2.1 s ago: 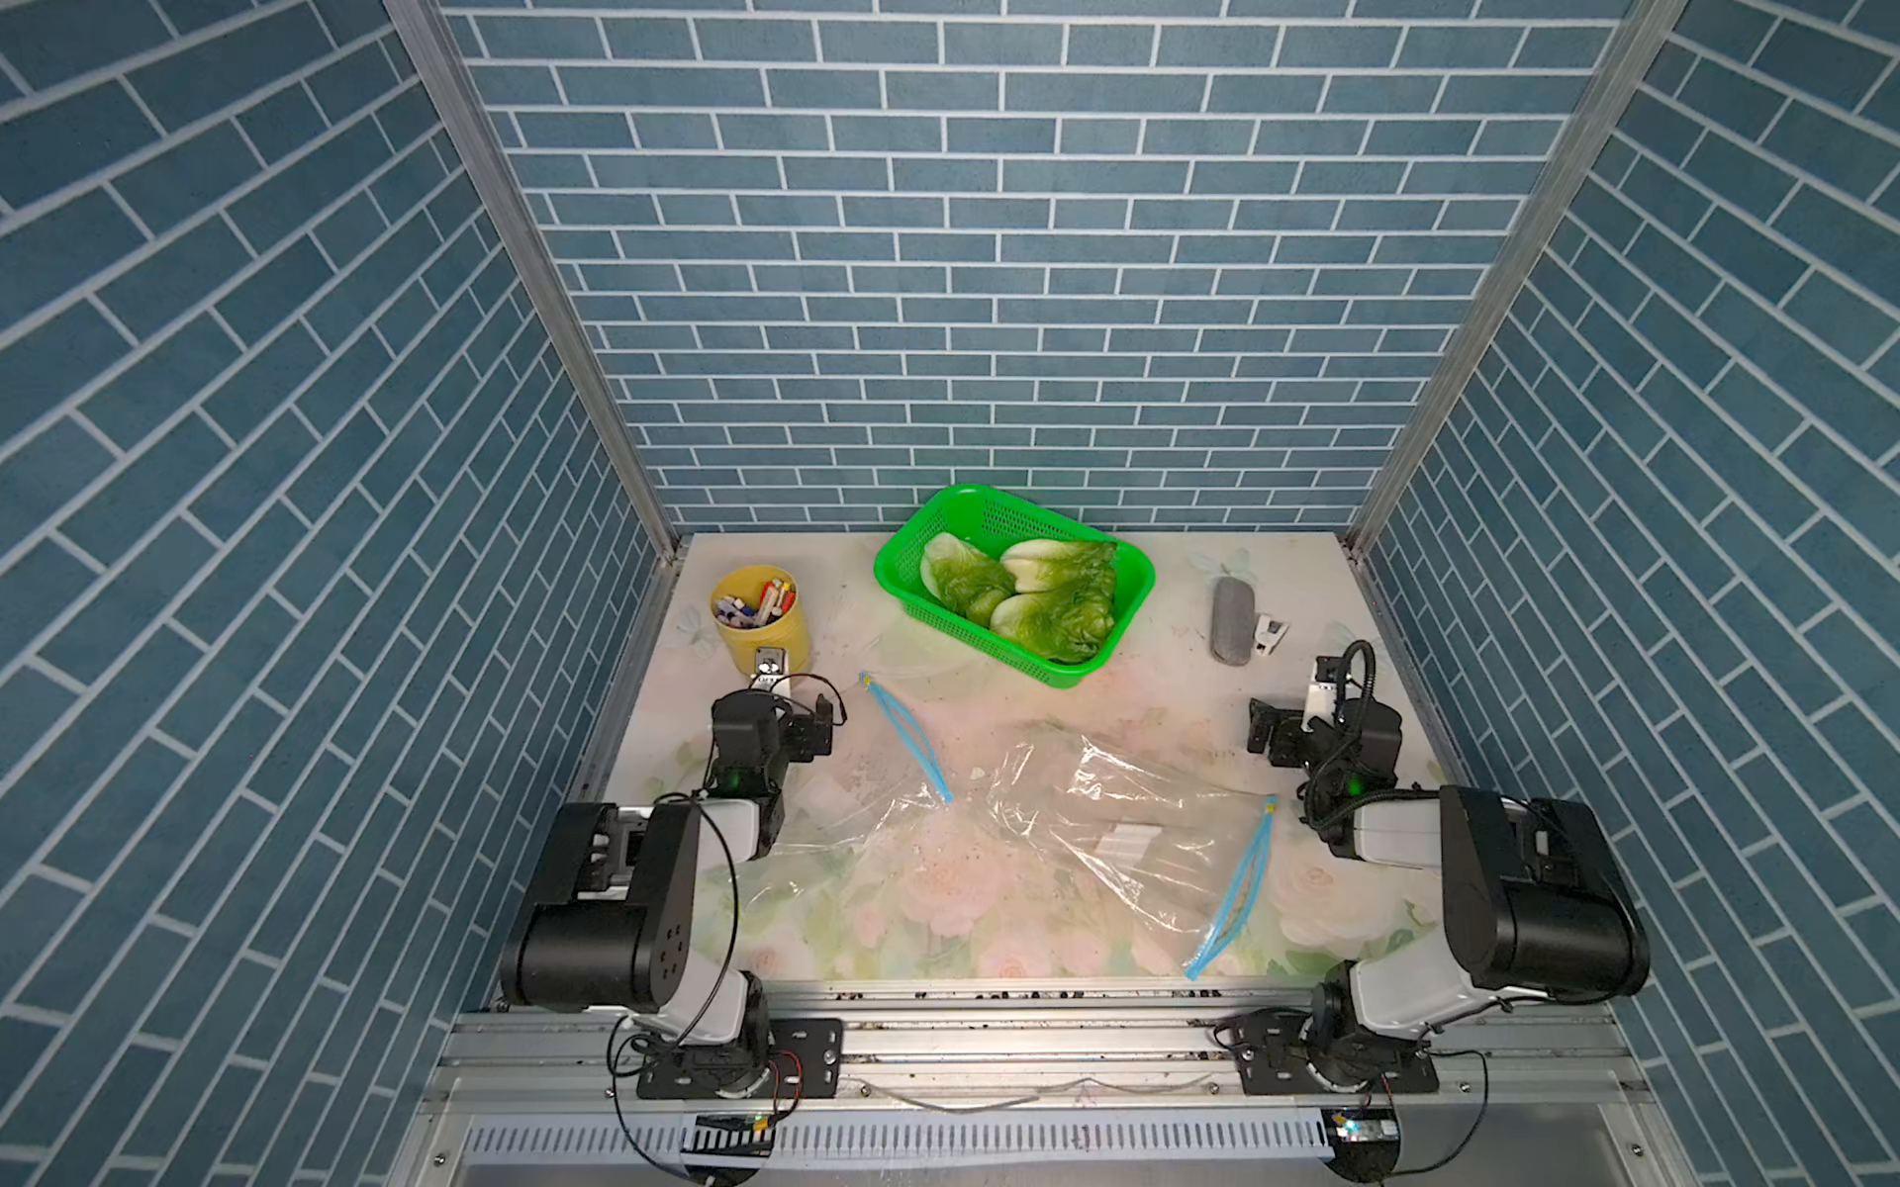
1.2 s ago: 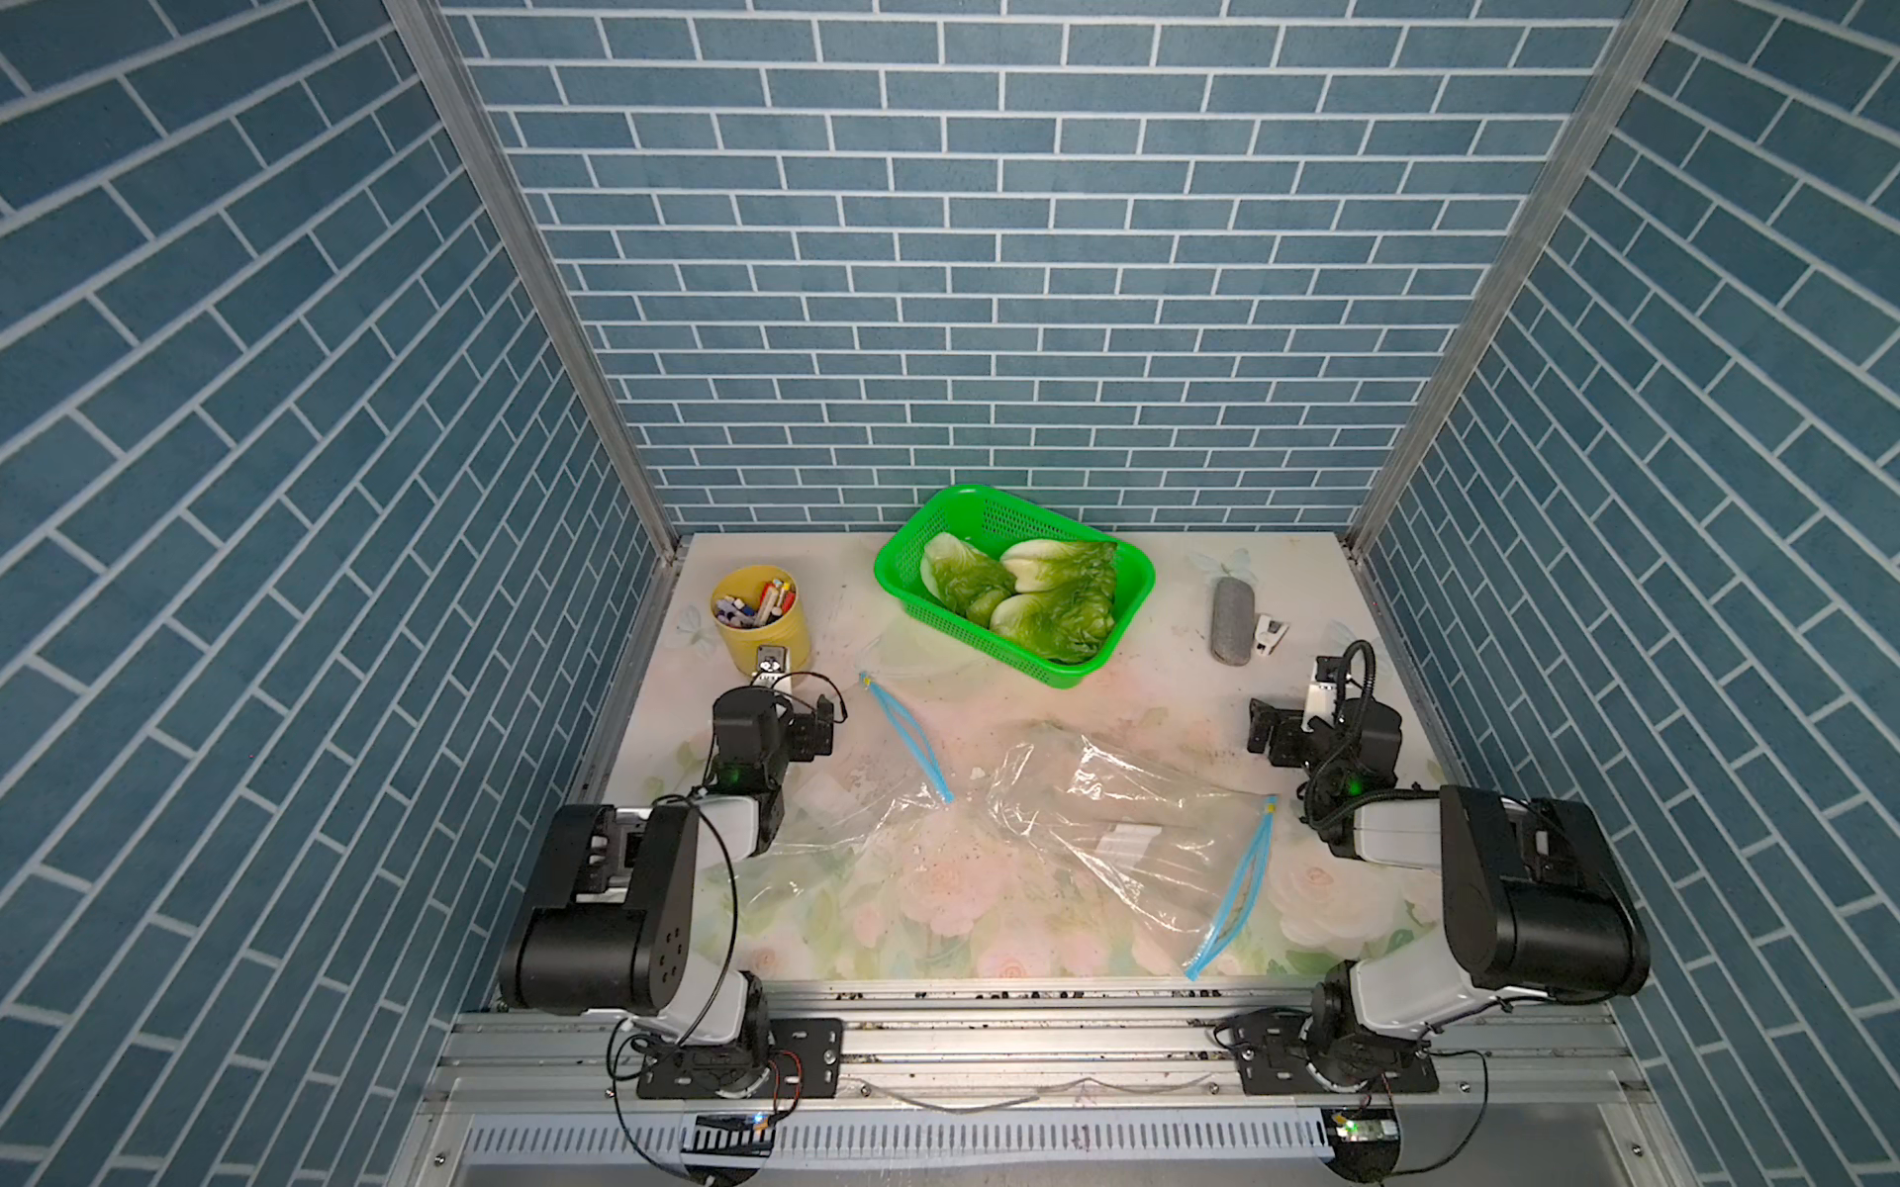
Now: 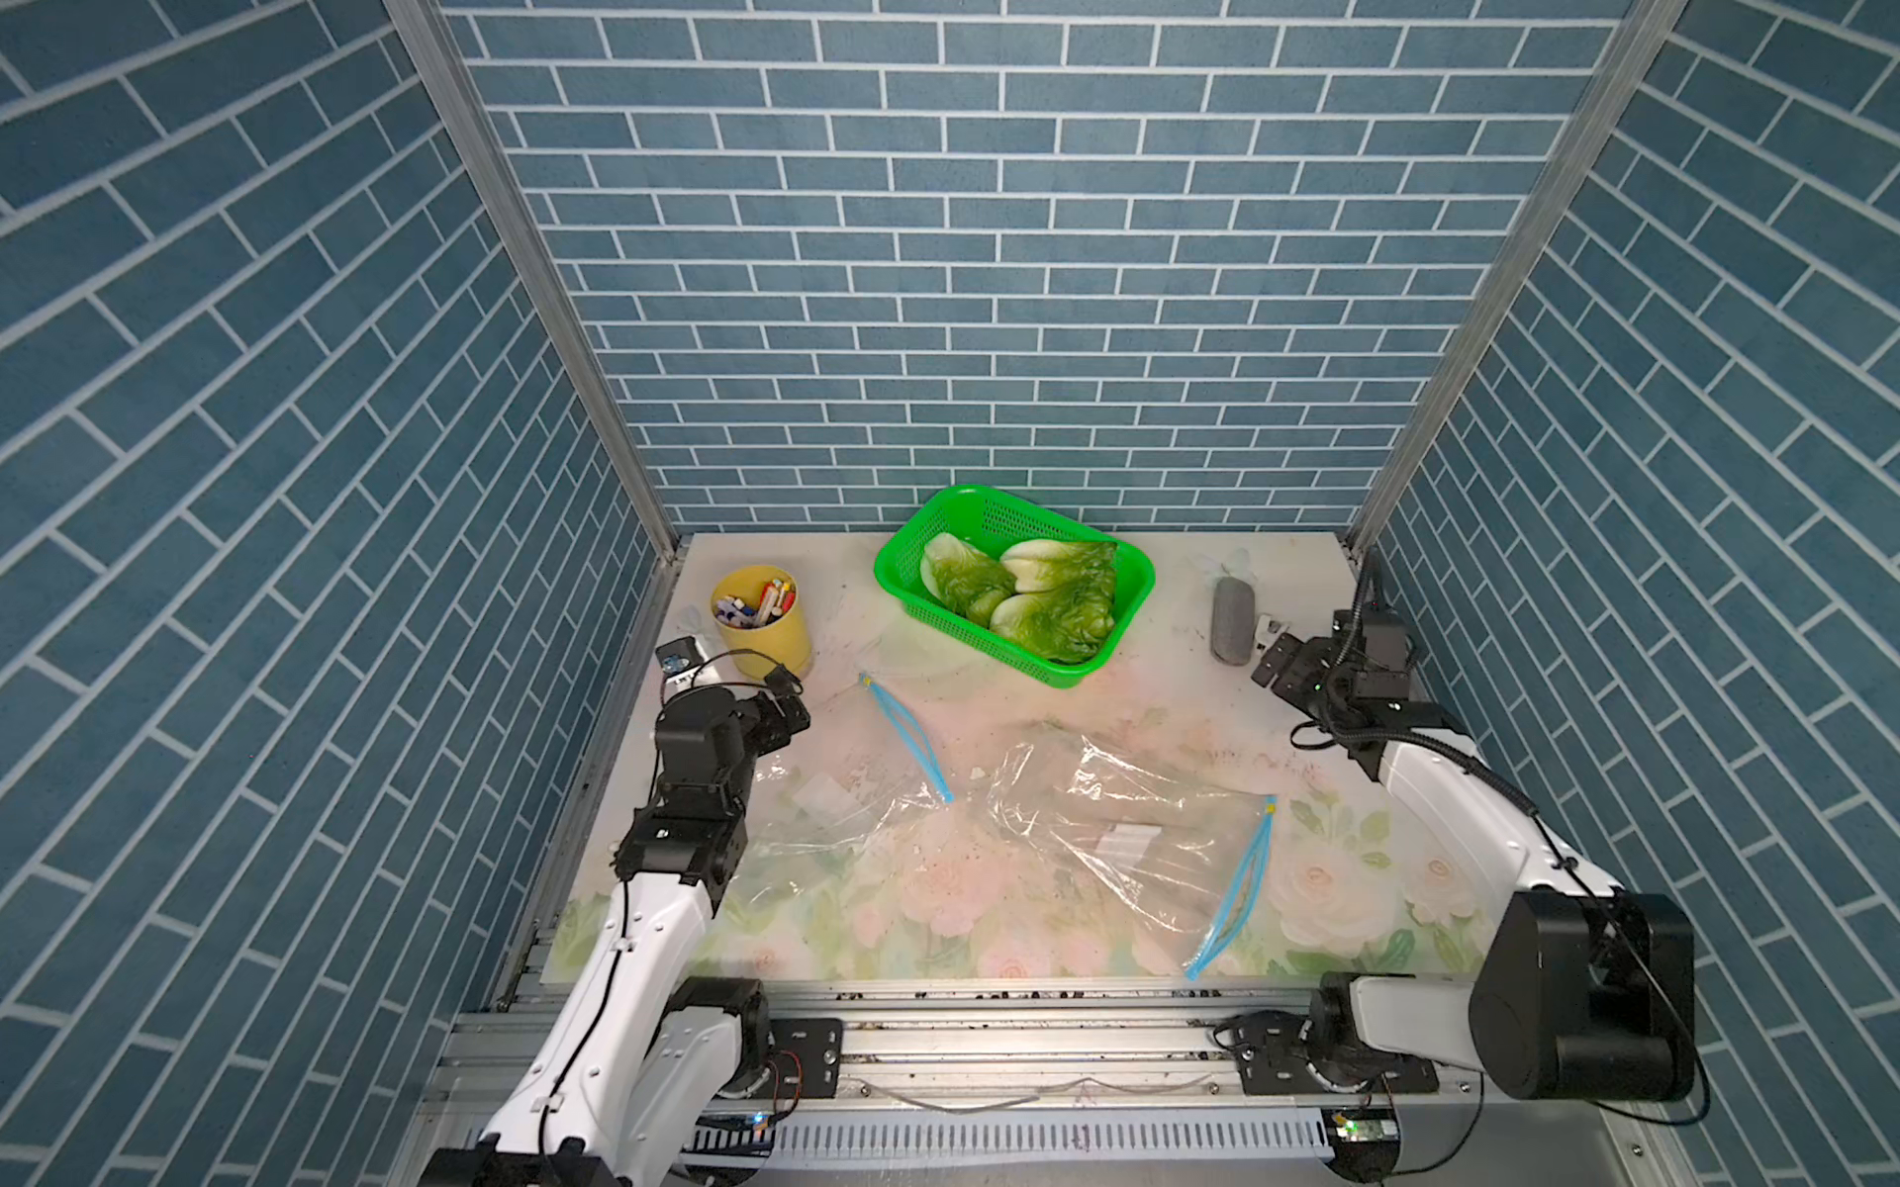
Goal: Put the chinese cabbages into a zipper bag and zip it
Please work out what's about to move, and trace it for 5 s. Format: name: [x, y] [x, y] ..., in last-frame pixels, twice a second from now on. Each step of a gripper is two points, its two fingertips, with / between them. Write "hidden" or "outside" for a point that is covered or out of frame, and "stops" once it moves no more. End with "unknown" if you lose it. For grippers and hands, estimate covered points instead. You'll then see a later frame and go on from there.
green plastic basket: [1015, 585] [1015, 585] [1015, 585] [1013, 585] [1014, 594] [1032, 610] [1055, 614] stops
chinese cabbage: [968, 579] [968, 579] [968, 579] [967, 580] [967, 596] [982, 619] [1003, 623] stops
chinese cabbage: [1057, 617] [1057, 617] [1057, 617] [1056, 617] [1065, 627] [1091, 642] [1113, 644] stops
chinese cabbage: [1057, 567] [1057, 567] [1057, 567] [1056, 567] [1055, 574] [1068, 586] [1089, 588] stops
robot's left gripper: [712, 699]/[787, 670] [818, 710]/[893, 701] [861, 714]/[934, 708] [857, 711]/[932, 705] [854, 713]/[929, 705] [830, 734]/[907, 723] [837, 733]/[909, 722] [867, 719]/[931, 715] [874, 728]/[921, 729] [878, 743]/[910, 742] [893, 753]/[897, 752]
robot's right gripper: [1264, 656]/[1325, 695] [1161, 639]/[1207, 663] [1137, 606]/[1169, 625] [1127, 604]/[1146, 614] [1133, 609]/[1138, 611] [1176, 610]/[1181, 612] [1184, 617]/[1205, 623] [1169, 632]/[1203, 640] [1116, 671]/[1148, 678] [1097, 680]/[1127, 686] [1091, 684]/[1121, 689]

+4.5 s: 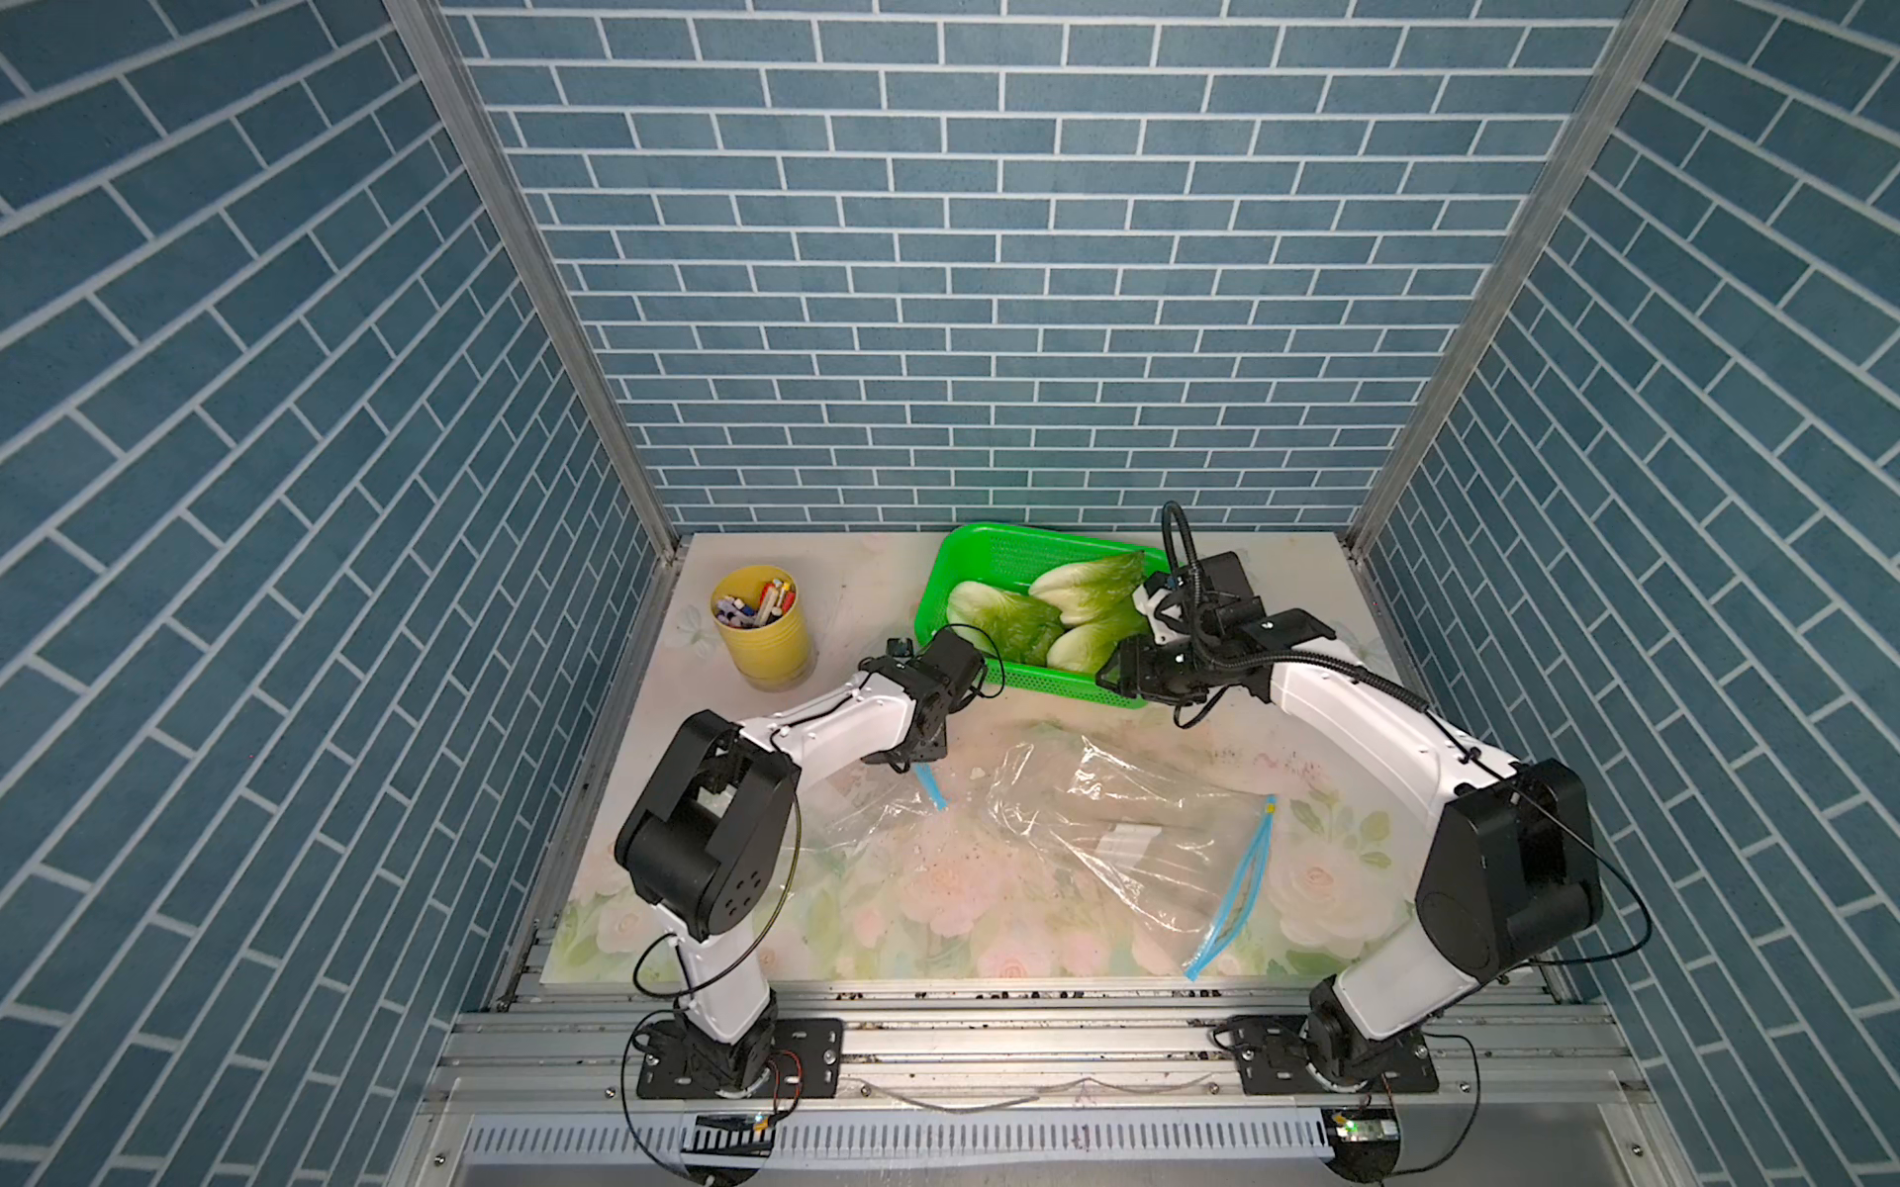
clear bag with blue zipper: [822, 804] [819, 806] [819, 800] [834, 761] [839, 749] [844, 744] [850, 745] [859, 752] stops
robot's left gripper: [878, 743]/[910, 742] [893, 753]/[897, 752] [894, 738]/[895, 738] [917, 726]/[918, 727] [925, 710]/[926, 710] [927, 704]/[928, 705] [931, 697]/[932, 698] [910, 695]/[938, 699] [918, 717]/[949, 720] [927, 710]/[952, 710] [920, 703]/[921, 703]
robot's right gripper: [1097, 680]/[1127, 686] [1091, 684]/[1121, 689] [1052, 697]/[1082, 701] [978, 703]/[1010, 707] [969, 719]/[996, 723] [973, 697]/[1006, 699] [968, 698]/[974, 698] [957, 698]/[957, 698] stops

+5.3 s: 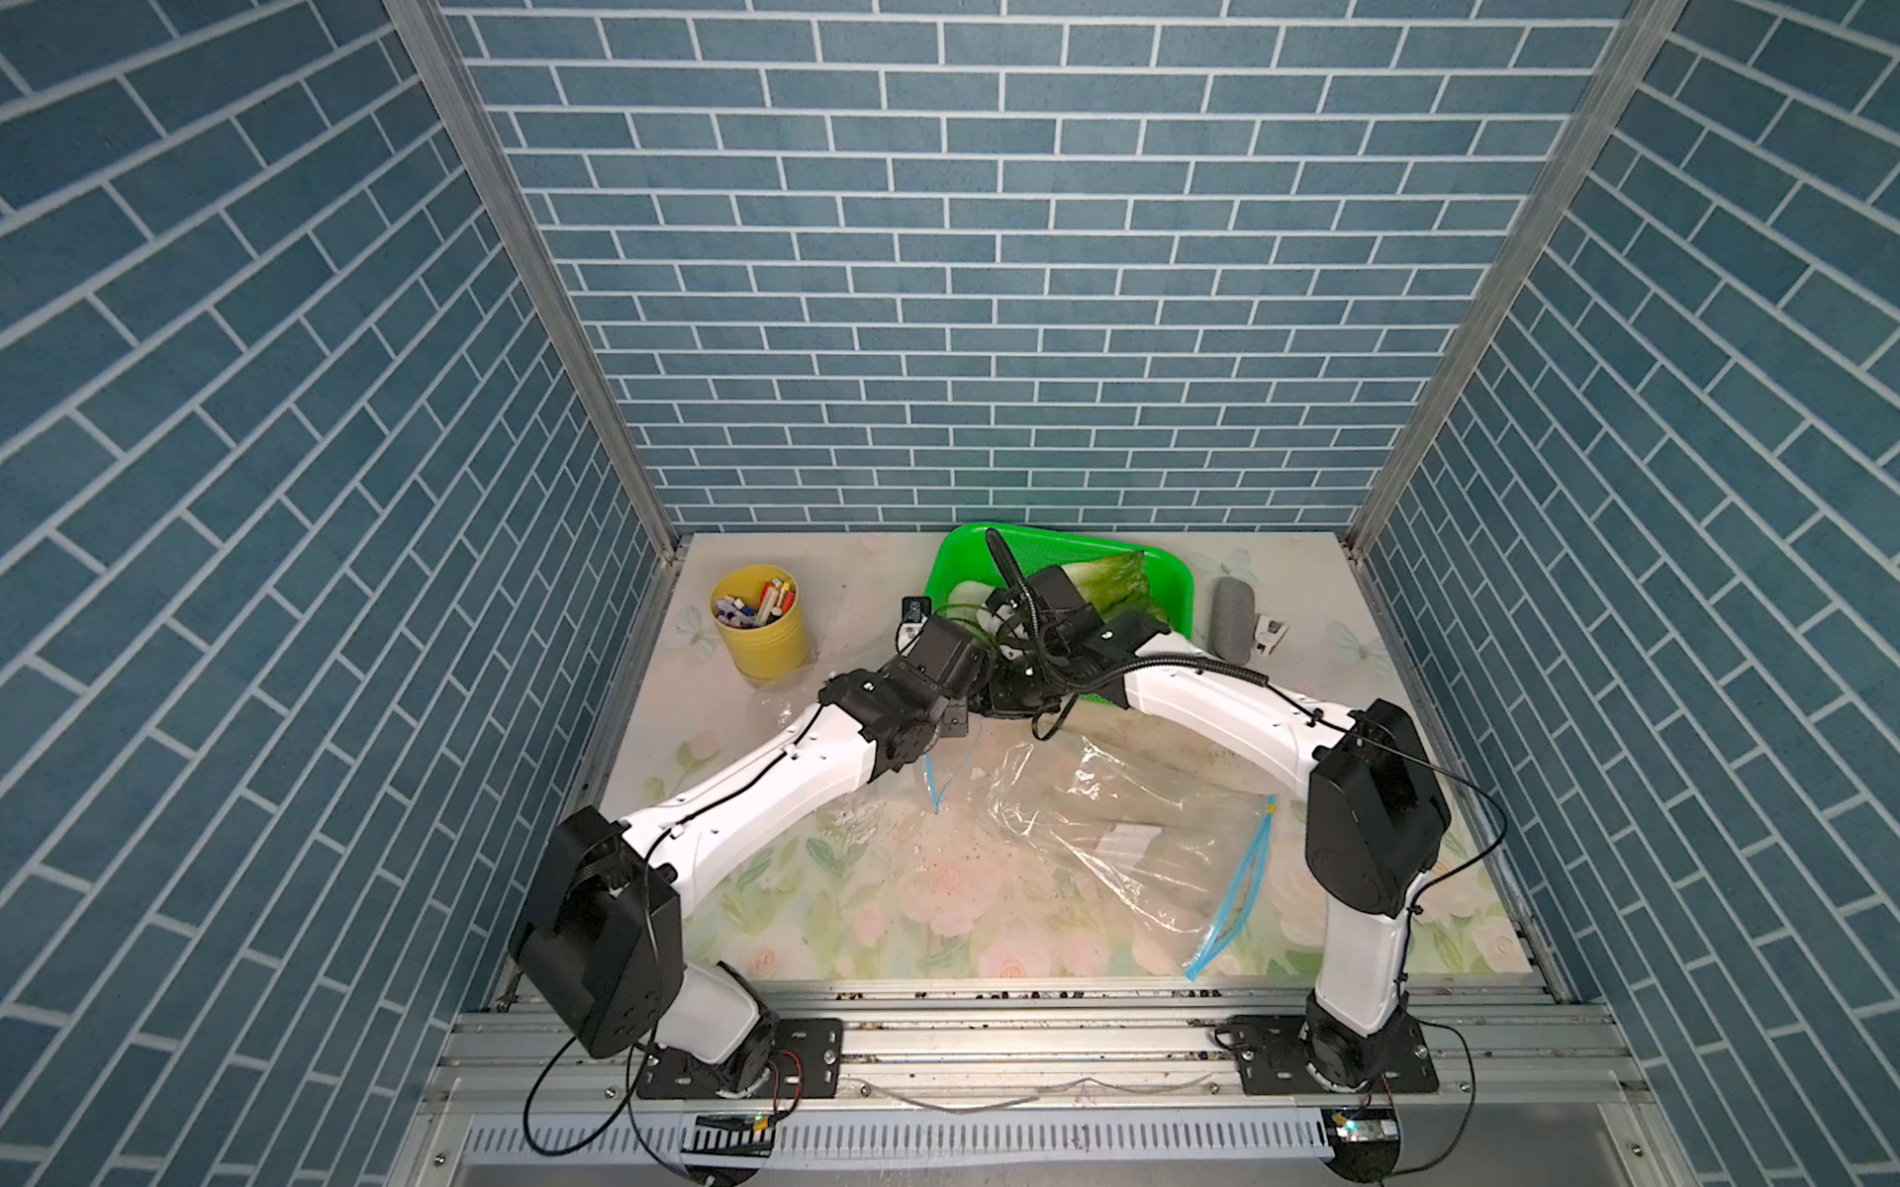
chinese cabbage: [1003, 623] [1003, 623] [1003, 623] [1003, 623] [1003, 623] [1003, 623] [1003, 623] [1003, 623] [997, 620] [997, 614] [986, 579]
robot's right gripper: [964, 706]/[969, 707] [976, 722]/[990, 722] [980, 725]/[997, 723] [977, 696]/[1005, 692] [1026, 631]/[1062, 635] [1011, 624]/[1053, 640] [1008, 619]/[1048, 638] [1001, 617]/[1040, 638] [1002, 607]/[1018, 618] [1003, 594]/[1005, 595] [1005, 563]/[1007, 564]

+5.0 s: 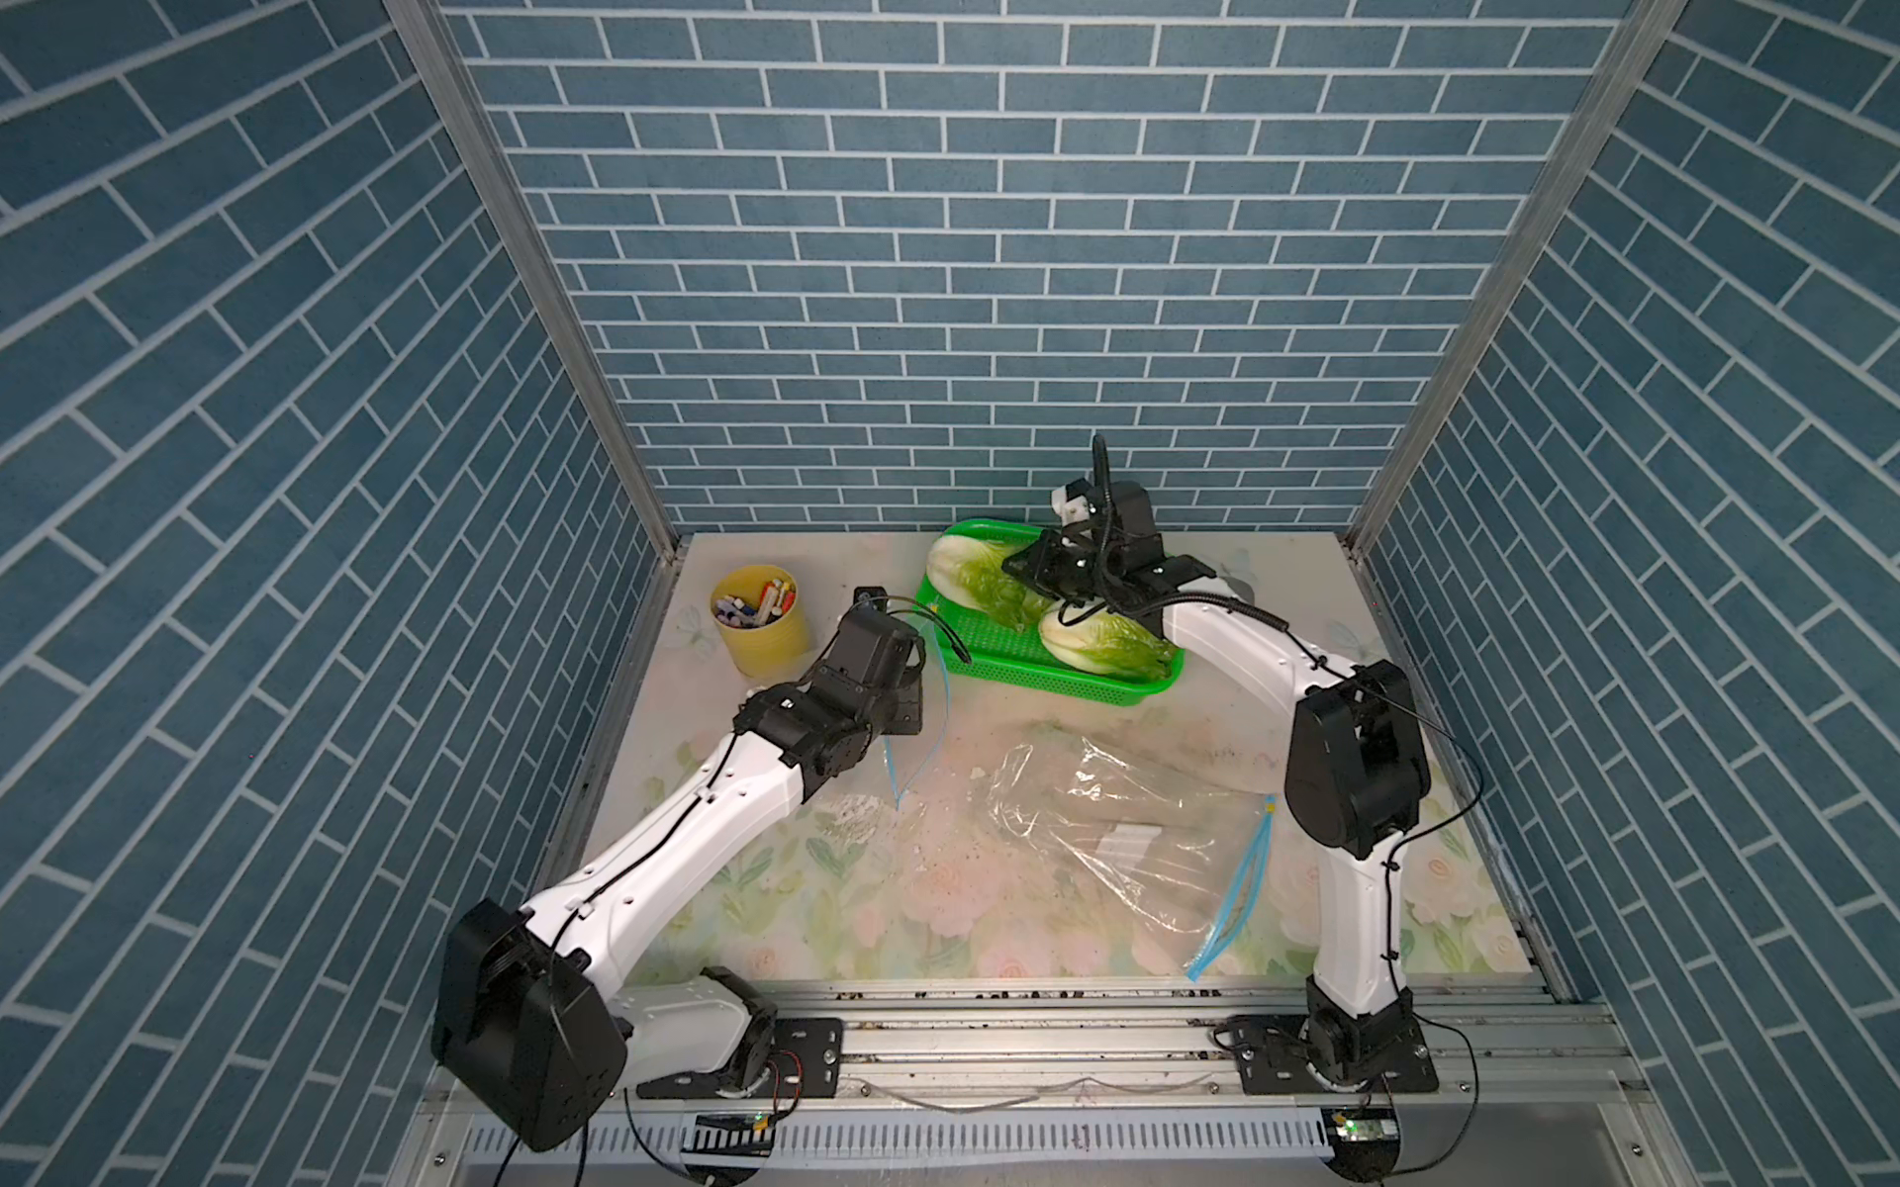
chinese cabbage: [986, 579] [1006, 546] [1048, 575] [1077, 640] [1029, 694] [1027, 698] [1024, 697] [1009, 697] [988, 695] [973, 696] [958, 698]
clear bag with blue zipper: [852, 748] [849, 748] [857, 745] [861, 742] [864, 742] [872, 740] [881, 738] [890, 735] stops
robot's left gripper: [892, 685]/[893, 685] [888, 680]/[890, 680] [900, 683]/[901, 683] [904, 677]/[905, 678] [911, 679]/[912, 679] [913, 674]/[915, 674] [926, 656]/[927, 656] [941, 656]/[942, 656] [957, 654]/[958, 654] [964, 644]/[965, 645] [954, 633]/[955, 633]
robot's right gripper: [1005, 563]/[1007, 564] [1013, 530]/[1014, 531] [1061, 562]/[1062, 563] [1097, 629]/[1098, 630] [1051, 687]/[1052, 686] [1039, 688]/[1040, 688] [1043, 698]/[1045, 698] [1025, 698]/[1026, 698] [995, 695]/[996, 694] [976, 685]/[977, 685] [960, 682]/[969, 677]

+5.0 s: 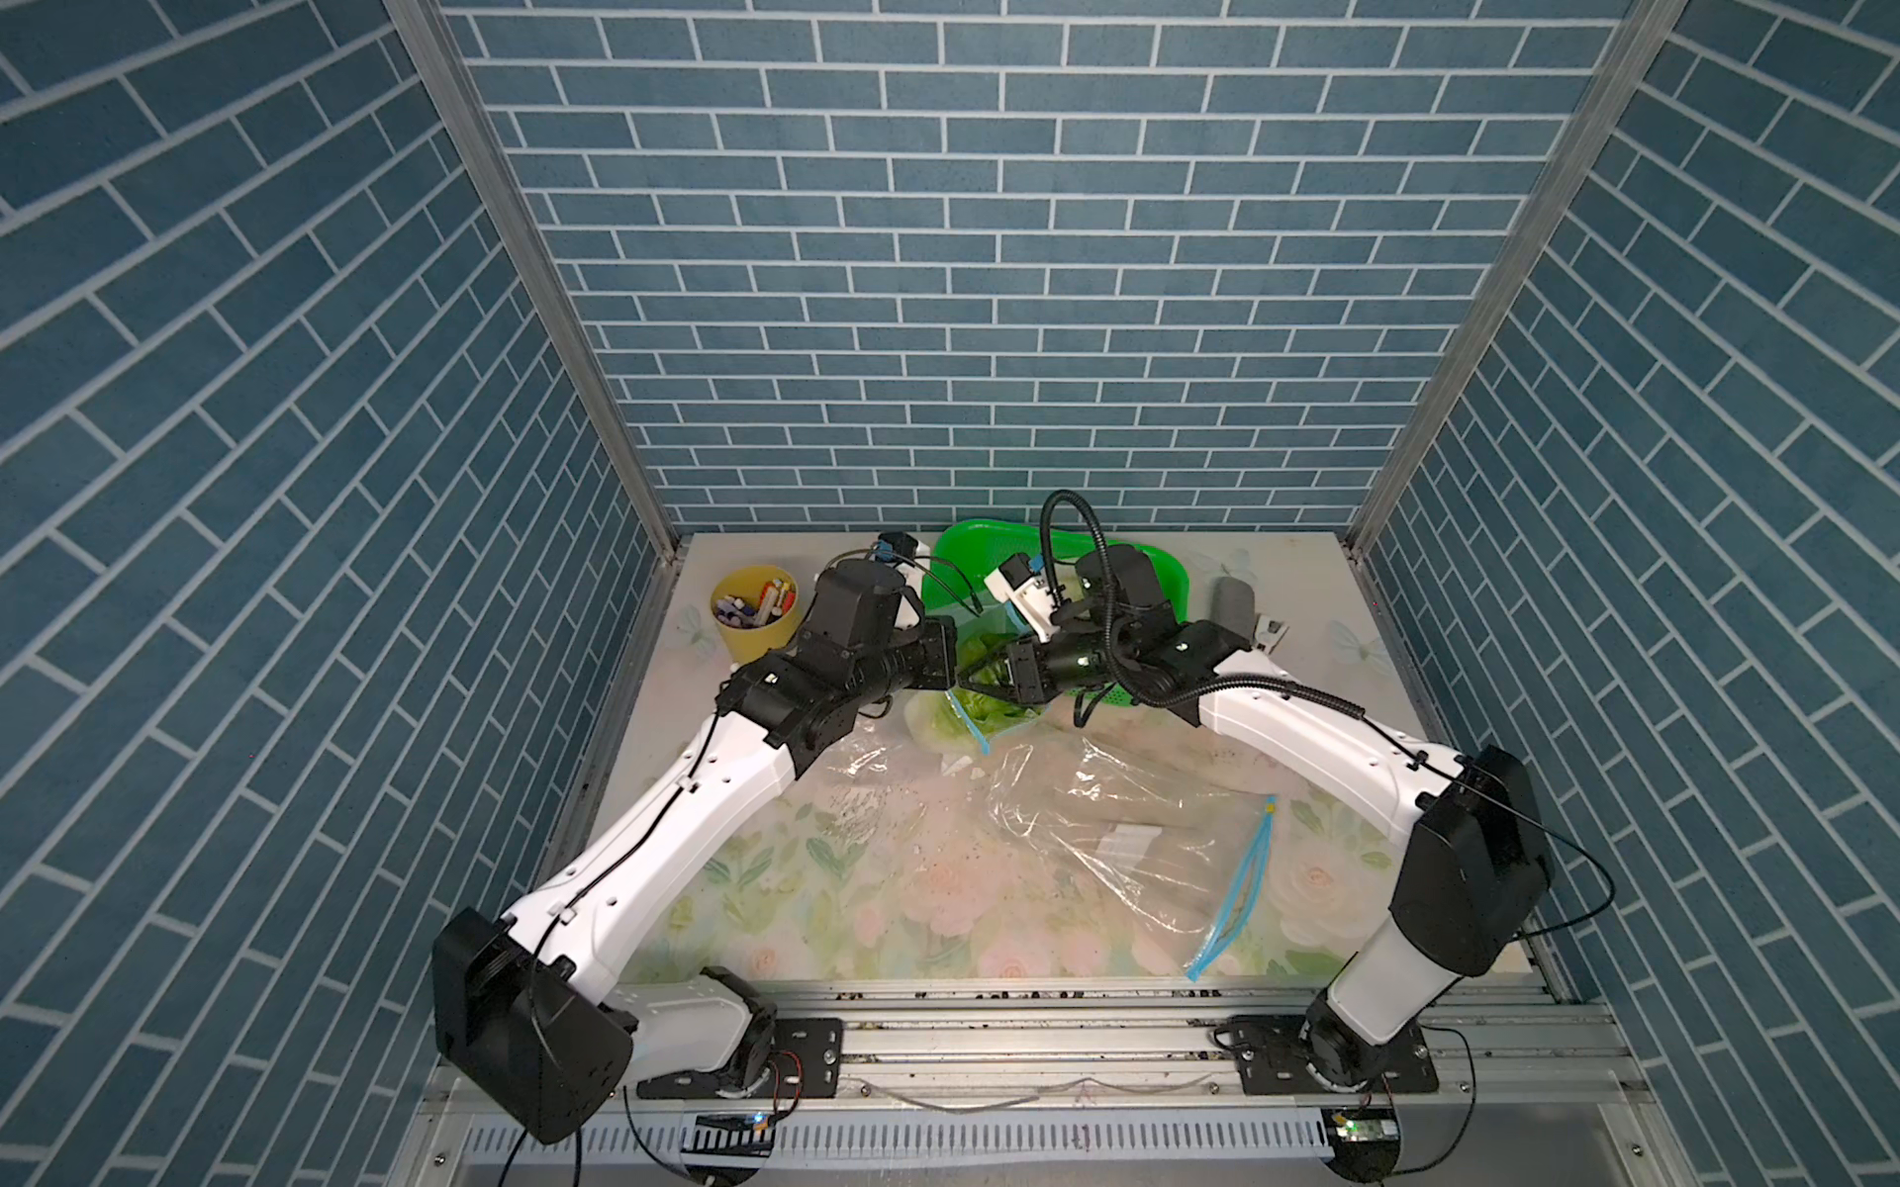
chinese cabbage: [959, 697] [944, 705] [929, 712] [925, 710] [928, 701] [919, 707] [851, 713] [854, 729] [869, 736] stops
clear bag with blue zipper: [902, 733] [901, 734] [900, 735] [901, 731] [914, 699] [918, 670] [864, 684] [866, 702] [878, 717] [882, 723] [891, 728]
robot's left gripper: [955, 634]/[957, 634] [933, 640]/[935, 640] [929, 641]/[930, 641] [928, 642]/[929, 642] [891, 593]/[892, 593] [875, 574]/[876, 574] [801, 589]/[802, 589] [856, 653]/[857, 653] [870, 657]/[872, 657] [882, 660]/[884, 660] [905, 668]/[906, 668]
robot's right gripper: [959, 682]/[968, 678] [1005, 676]/[1027, 668] [1016, 712]/[1038, 712] [1009, 712]/[1009, 712] [973, 634]/[973, 634] [966, 582]/[966, 582] [908, 615]/[909, 615] [943, 666]/[943, 666] [975, 652]/[1002, 651] [1102, 626]/[1146, 633] [1128, 629]/[1176, 644]

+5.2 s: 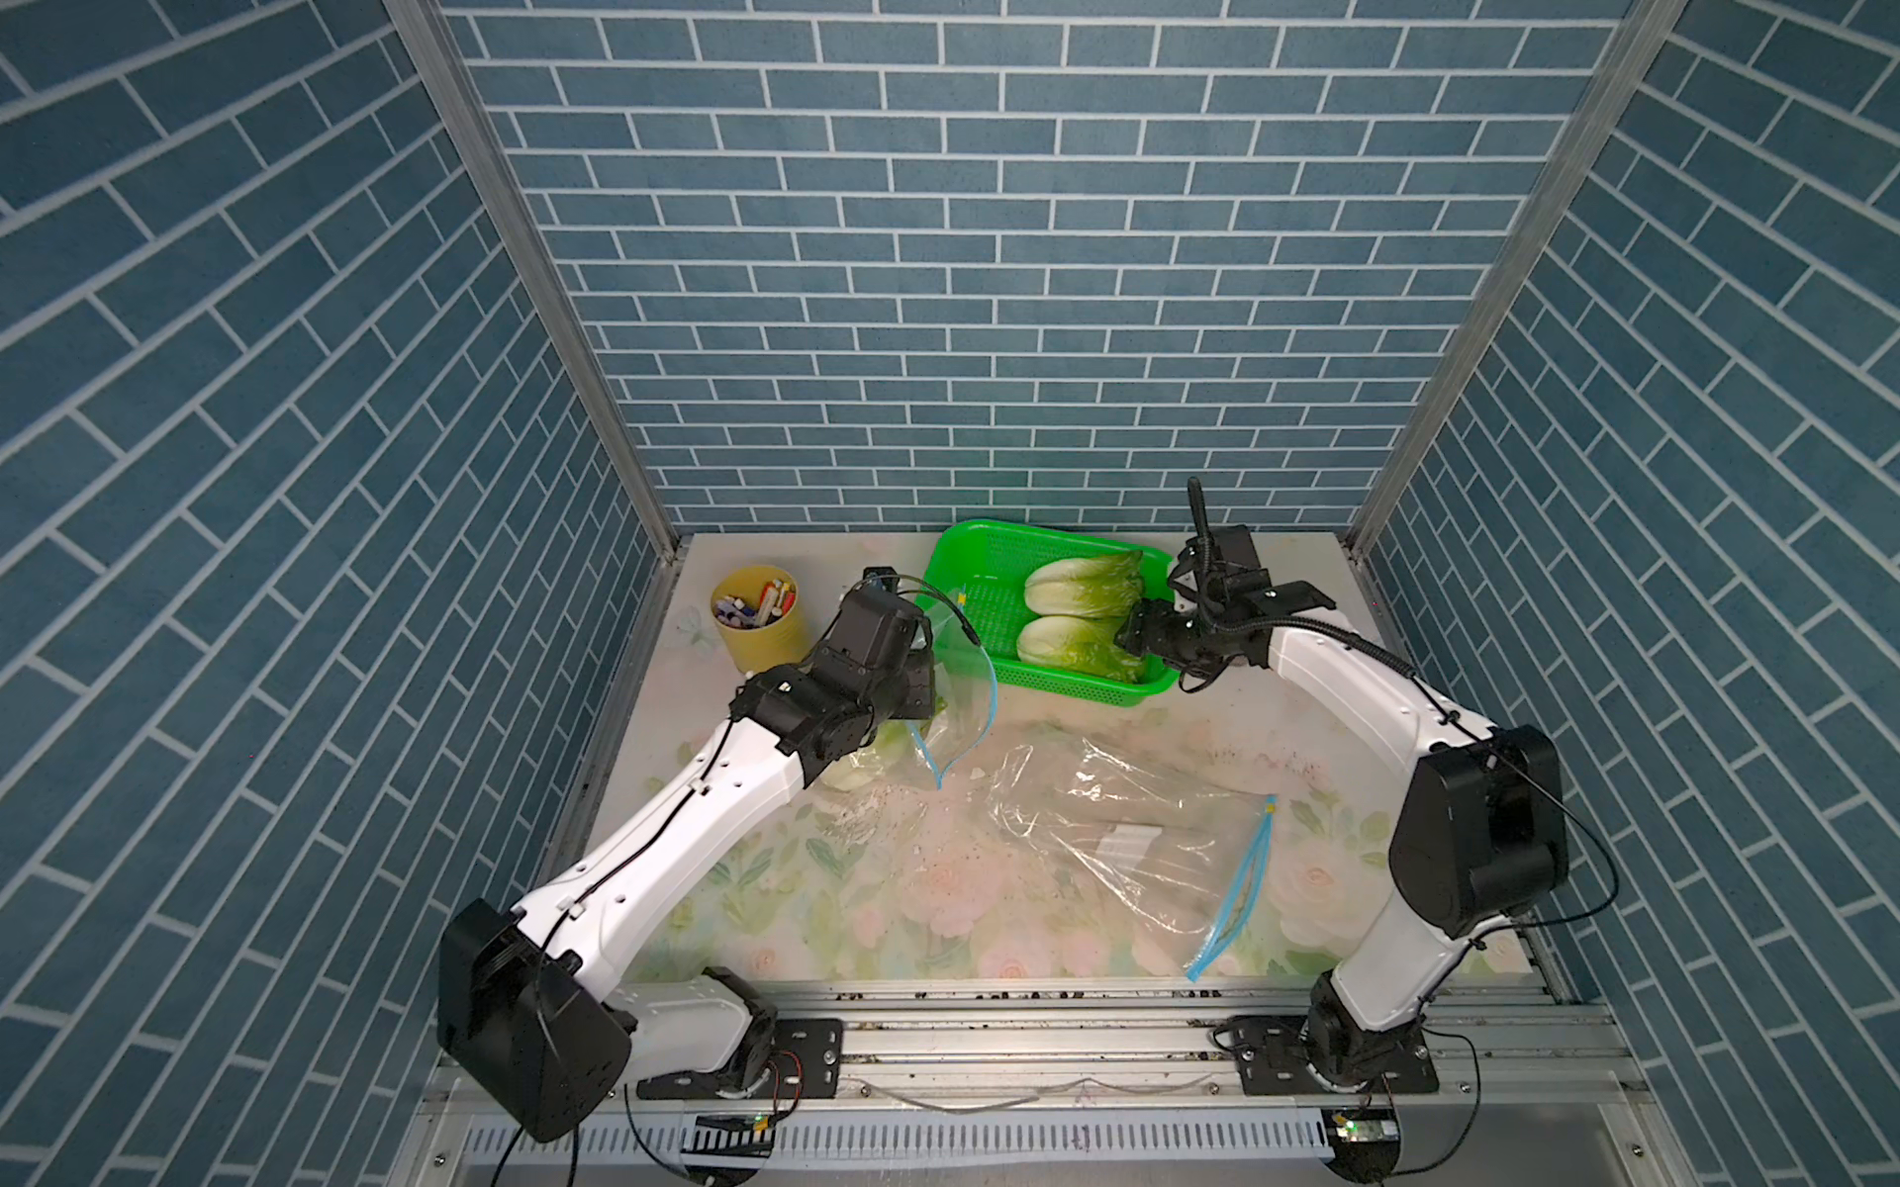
chinese cabbage: [1084, 644] [1084, 644] [1076, 642] [1070, 641] [1078, 639] [1086, 637] [1090, 635] [1069, 637] [1032, 658] [1012, 665] [1001, 667]
robot's right gripper: [1117, 639]/[1163, 656] [1097, 635]/[1139, 655] [1085, 623]/[1108, 637] [1089, 623]/[1091, 624] [1098, 607]/[1100, 608] [1119, 599]/[1121, 600] [1108, 617]/[1110, 618] [1084, 630]/[1086, 630] [1054, 634]/[1056, 634] [1031, 646]/[1032, 645] [1015, 647]/[1017, 646]

